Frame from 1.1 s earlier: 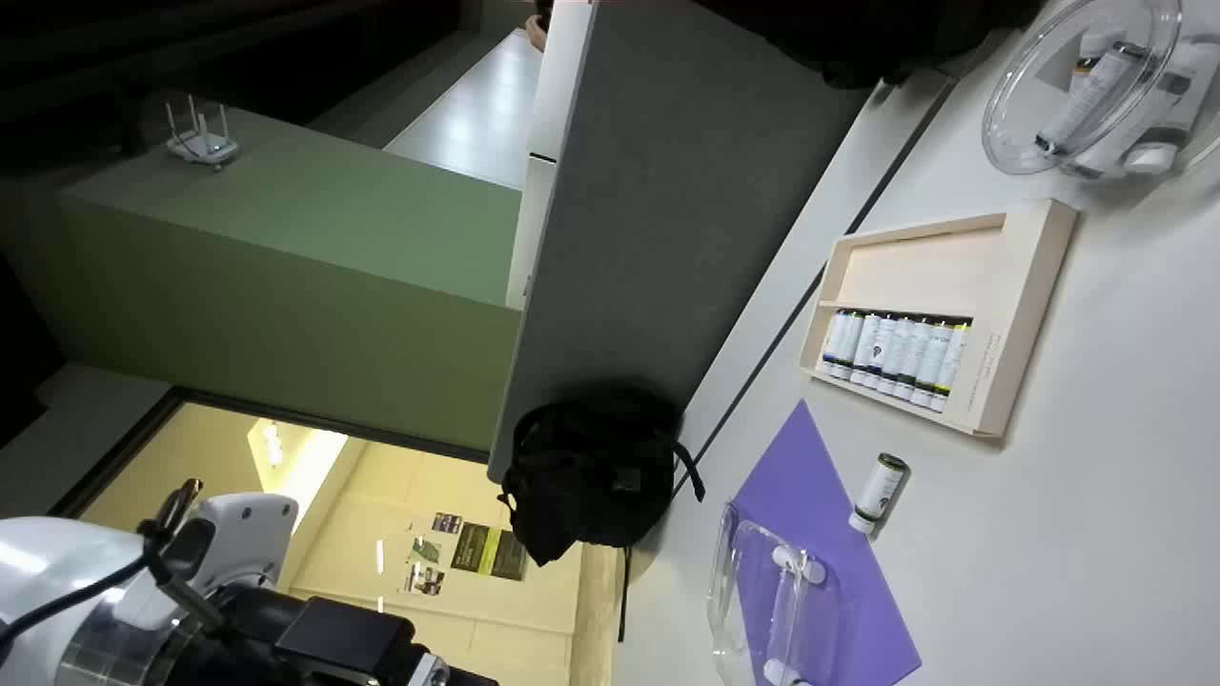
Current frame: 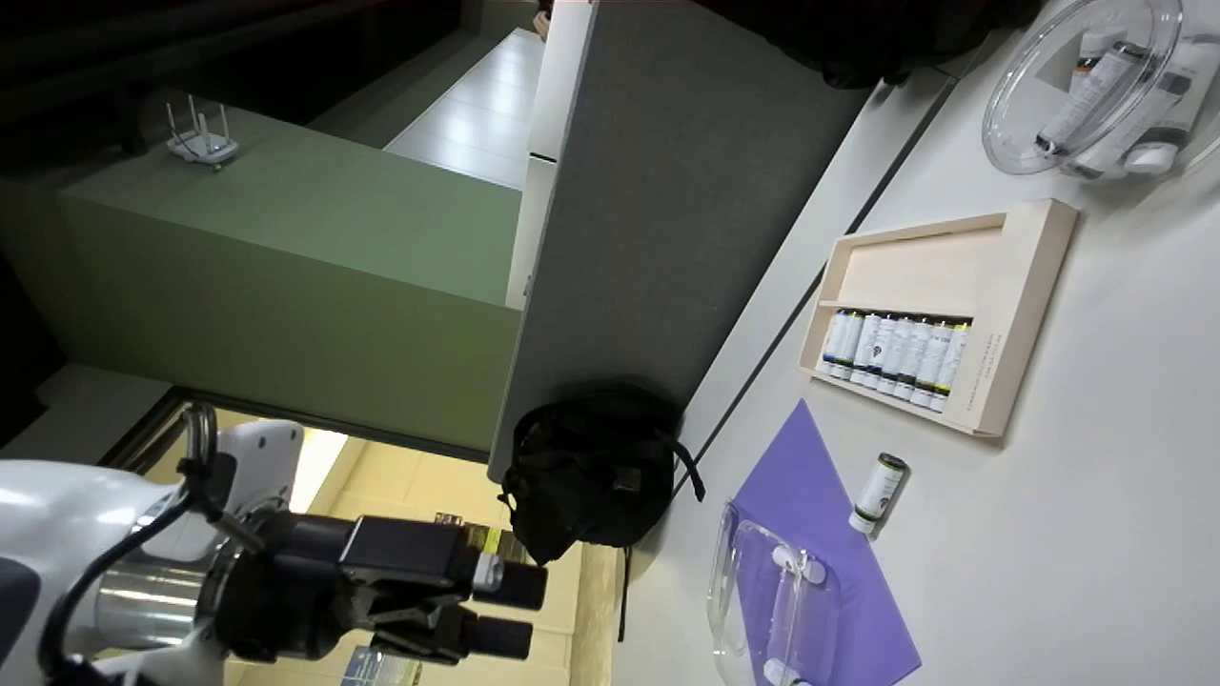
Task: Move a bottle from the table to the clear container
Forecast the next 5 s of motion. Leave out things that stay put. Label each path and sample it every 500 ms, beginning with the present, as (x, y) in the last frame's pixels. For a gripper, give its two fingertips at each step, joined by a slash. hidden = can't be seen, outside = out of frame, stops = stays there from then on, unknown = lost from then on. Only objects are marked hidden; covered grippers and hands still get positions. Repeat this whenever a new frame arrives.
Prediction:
white paint tube with green end: (879, 494) (879, 494) (879, 494) (879, 494) (879, 494) (879, 494) (879, 494) (885, 500) (829, 460) (772, 494) (720, 561)
black robot gripper: (545, 589)/(530, 640) (616, 483)/(587, 527) (688, 461)/(642, 489) (782, 461)/(723, 466) (833, 465)/(773, 453) (857, 489)/(800, 469) (894, 526)/(837, 502) (902, 519)/(872, 505) (846, 470)/(826, 462) (788, 503)/(770, 496) (734, 567)/(718, 561)

